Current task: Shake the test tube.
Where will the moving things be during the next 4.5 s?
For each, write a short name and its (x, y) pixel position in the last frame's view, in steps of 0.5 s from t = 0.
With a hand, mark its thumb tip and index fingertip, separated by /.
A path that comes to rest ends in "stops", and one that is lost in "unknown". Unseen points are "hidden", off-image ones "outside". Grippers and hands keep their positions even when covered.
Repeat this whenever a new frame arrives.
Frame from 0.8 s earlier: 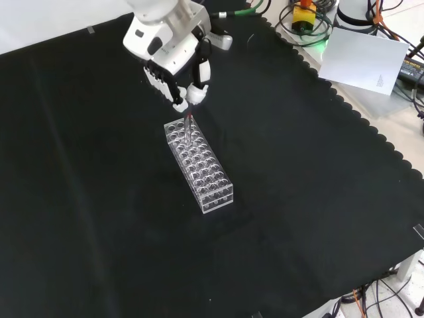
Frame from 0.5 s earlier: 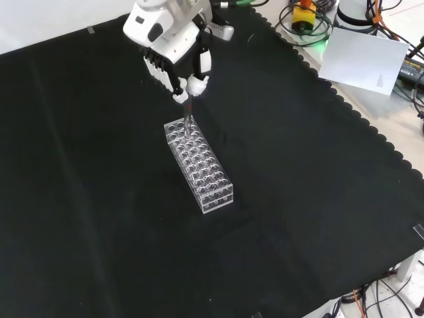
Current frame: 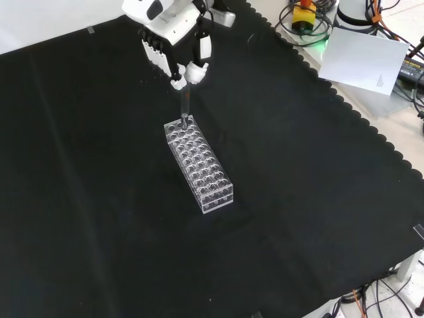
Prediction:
clear glass test tube: (185, 103) (191, 111) (183, 100) (172, 77) (170, 76) (176, 92) (187, 110) (185, 104) (181, 94) (180, 95)
white five-fingered robot hand: (189, 78)/(181, 87) (196, 81)/(187, 91) (188, 73)/(179, 82) (177, 53)/(167, 62) (174, 52)/(165, 60) (180, 67)/(170, 76) (191, 84)/(182, 93) (189, 78)/(180, 88) (185, 70)/(175, 79) (185, 71)/(175, 80)

